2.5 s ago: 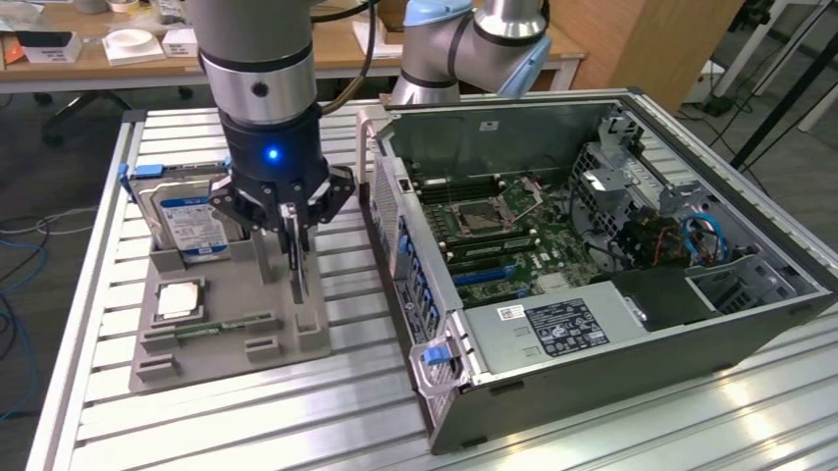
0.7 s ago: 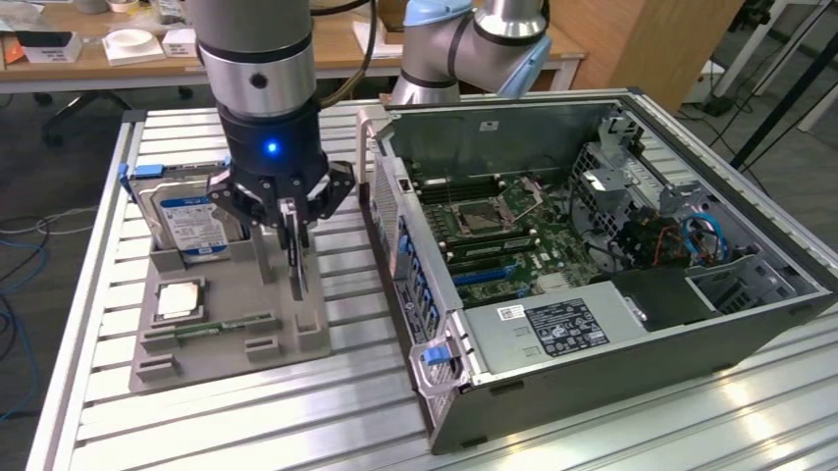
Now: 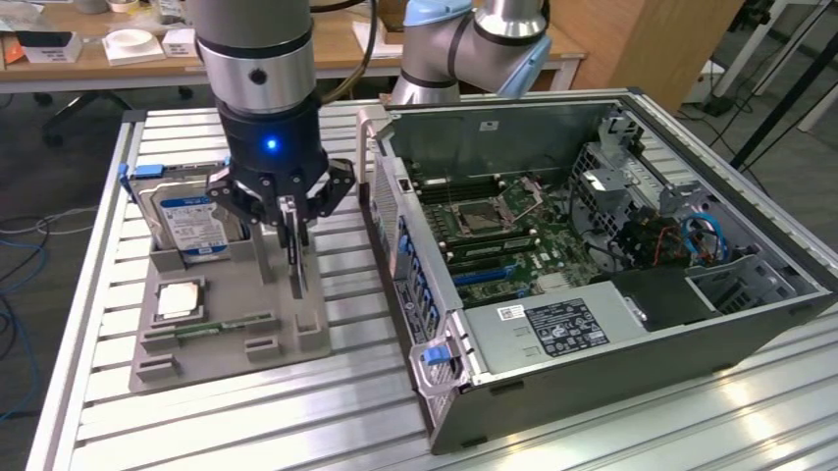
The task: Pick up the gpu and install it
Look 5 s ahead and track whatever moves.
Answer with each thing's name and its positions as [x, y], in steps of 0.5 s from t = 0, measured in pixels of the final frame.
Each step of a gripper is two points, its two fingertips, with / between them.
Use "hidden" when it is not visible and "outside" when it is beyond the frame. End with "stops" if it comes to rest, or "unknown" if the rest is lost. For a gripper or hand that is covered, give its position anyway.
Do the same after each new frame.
graphics card: [295, 245] [294, 243] [293, 241] [293, 239] [293, 237] [293, 234] [293, 233] [292, 231] stops
gripper: [303, 241]/[287, 243] [303, 240]/[287, 241] [303, 238]/[287, 240] [302, 236]/[287, 238] [302, 233]/[286, 235] [302, 232]/[286, 233] [301, 230]/[285, 231] [301, 228]/[285, 230] stops

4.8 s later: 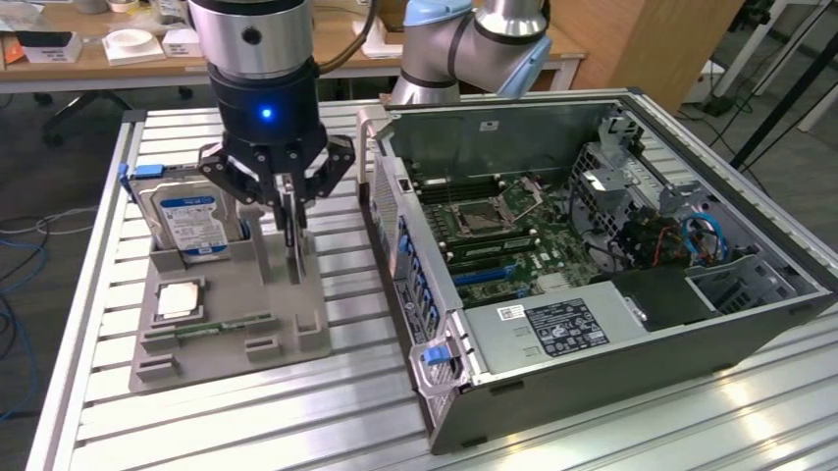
graphics card: [292, 226] [291, 224] [291, 220] [291, 217] [291, 214] [290, 212] [289, 211] [289, 210] stops
gripper: [301, 224]/[284, 225] [300, 221]/[284, 223] [300, 219]/[284, 220] [300, 216]/[283, 217] [299, 213]/[283, 214] [299, 212]/[282, 214] [299, 211]/[282, 212] [299, 210]/[282, 211] stops

